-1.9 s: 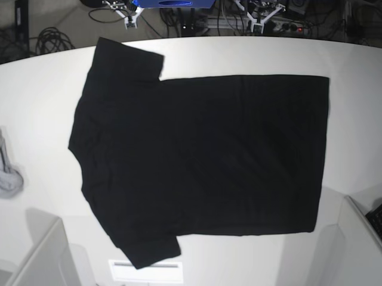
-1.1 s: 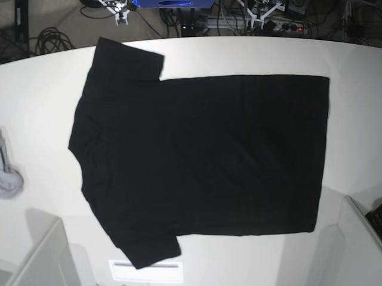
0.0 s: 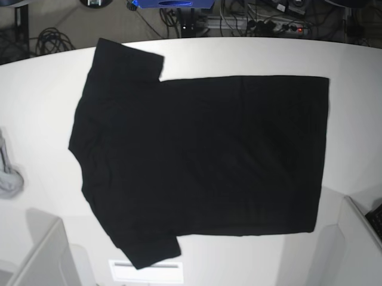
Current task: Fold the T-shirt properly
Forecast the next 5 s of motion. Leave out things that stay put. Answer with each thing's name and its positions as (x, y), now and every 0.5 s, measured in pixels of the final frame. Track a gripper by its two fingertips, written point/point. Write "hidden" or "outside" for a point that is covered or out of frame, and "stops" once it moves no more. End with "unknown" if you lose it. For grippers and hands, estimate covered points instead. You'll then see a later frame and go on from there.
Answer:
black T-shirt: (194, 153) (194, 153) (194, 153) (194, 153) (194, 153) (194, 153) (194, 153) (194, 153) (194, 153) (201, 141) (203, 138)
robot's left gripper: (290, 0)/(290, 0) (322, 31)/(321, 31) (352, 58)/(347, 59) (359, 61)/(342, 64) (369, 58)/(352, 61) (358, 67)/(341, 70) (341, 77)/(325, 81) (326, 91)/(312, 96) (319, 89)/(319, 89) (323, 71)/(322, 71) (326, 72)/(325, 72)
robot's right gripper: outside (80, 29)/(79, 29) (95, 74)/(78, 67) (93, 86)/(83, 77) (105, 79)/(94, 71) (101, 72)/(101, 72) (100, 72)/(100, 72) (100, 73)/(100, 72) (100, 74)/(100, 74) (103, 66)/(102, 65) (103, 79)/(102, 79)

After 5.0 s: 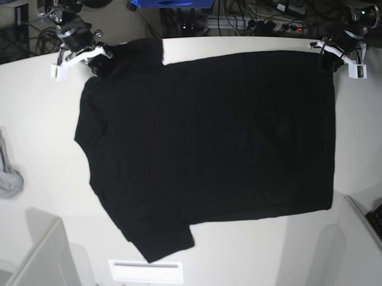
black T-shirt: (203, 138) (205, 144) (212, 154) (216, 159) (216, 162) (215, 166) stops
robot's left gripper: (326, 72)/(325, 72) (331, 82)/(330, 82) (342, 84)/(341, 84) (347, 90)/(347, 90) (352, 100)/(352, 100) (356, 110)/(356, 110) (349, 117)/(349, 118) (344, 122)/(344, 123) (342, 126)/(342, 126) (367, 127)/(347, 148) (352, 83)/(336, 103)
robot's right gripper: (103, 79)/(102, 79) (112, 108)/(112, 108) (114, 136)/(114, 135) (127, 146)/(127, 146) (134, 156)/(133, 156) (132, 164)/(132, 164) (131, 168)/(131, 167) (129, 170)/(128, 169) (130, 170)/(124, 167) (110, 167)/(100, 161) (94, 125)/(84, 114)

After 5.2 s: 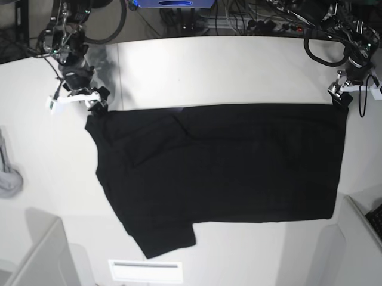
black T-shirt: (214, 168) (214, 168) (214, 168) (214, 168) (214, 168) (217, 147) (215, 133) (213, 121) stops
robot's left gripper: (355, 92)/(339, 111) (350, 109)/(334, 126) (347, 113)/(337, 126) (348, 113)/(338, 126) (342, 113)/(342, 114) (348, 94)/(347, 94) (343, 77)/(342, 78) (344, 68)/(343, 69) (342, 65)/(341, 66) (375, 69)/(351, 80) (375, 93)/(355, 101)
robot's right gripper: (97, 120)/(87, 109) (98, 117)/(90, 106) (95, 129)/(87, 118) (96, 131)/(88, 119) (93, 122)/(93, 121) (93, 101)/(92, 101) (92, 79)/(91, 78) (88, 63)/(87, 62) (87, 65)/(85, 63) (79, 74)/(71, 62) (78, 126)/(68, 117)

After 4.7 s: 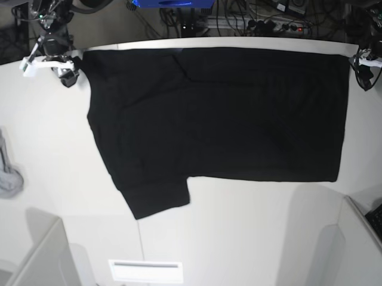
robot's left gripper: outside/(365, 91) (362, 102)/(361, 102) (363, 100)/(363, 100) (374, 92)/(374, 92) (376, 91)/(376, 91) (379, 90)/(372, 93) outside/(367, 137) (364, 163)/(341, 169) (347, 186)/(325, 191) (342, 178)/(320, 184) (342, 177)/(321, 184)
robot's right gripper: (64, 89)/(57, 77) (82, 152)/(72, 142) (99, 186)/(88, 176) (109, 205)/(97, 196) (132, 201)/(118, 193) (127, 195)/(124, 194) stops

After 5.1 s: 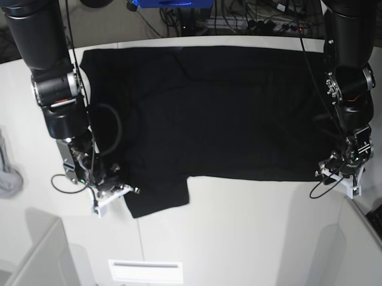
black T-shirt: (213, 119) (212, 119) (211, 119) (210, 118) (210, 114) (210, 109) (211, 103) (212, 96) (213, 93) (214, 92) (215, 87)
robot's left gripper: (340, 178)/(323, 183) (332, 179)/(331, 180) (331, 177)/(331, 177) (330, 178)/(329, 178) (341, 167)/(340, 167) (339, 158)/(338, 158) (340, 152)/(339, 152) (344, 144)/(343, 144) (345, 137)/(344, 137) (346, 138)/(345, 138) (354, 125)/(353, 125)
robot's right gripper: (125, 194)/(124, 194) (123, 195)/(122, 195) (119, 201)/(118, 201) (119, 193)/(118, 193) (123, 185)/(122, 185) (111, 177)/(111, 176) (103, 162)/(103, 162) (95, 150)/(94, 150) (98, 137)/(97, 136) (101, 128)/(101, 128) (97, 118)/(97, 118)

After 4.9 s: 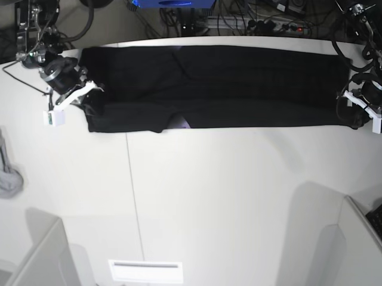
black T-shirt: (215, 88) (215, 86) (214, 86) (214, 85) (214, 86) (214, 87) (211, 94) (209, 104) stops
robot's left gripper: (354, 128)/(353, 128) (351, 118)/(350, 118) (349, 105)/(347, 105) (346, 94)/(345, 94) (371, 98)/(346, 97) (338, 97)/(338, 97) (326, 108)/(326, 108) (327, 114)/(327, 114) (358, 112)/(358, 112) (362, 108)/(336, 113) (346, 110)/(325, 114)
robot's right gripper: (97, 119)/(96, 119) (101, 101)/(100, 101) (104, 89)/(103, 89) (103, 87)/(102, 87) (90, 88)/(81, 85) (107, 97)/(107, 97) (102, 99)/(102, 99) (103, 117)/(103, 117) (109, 126)/(109, 126) (110, 115)/(110, 115) (111, 111)/(111, 111)

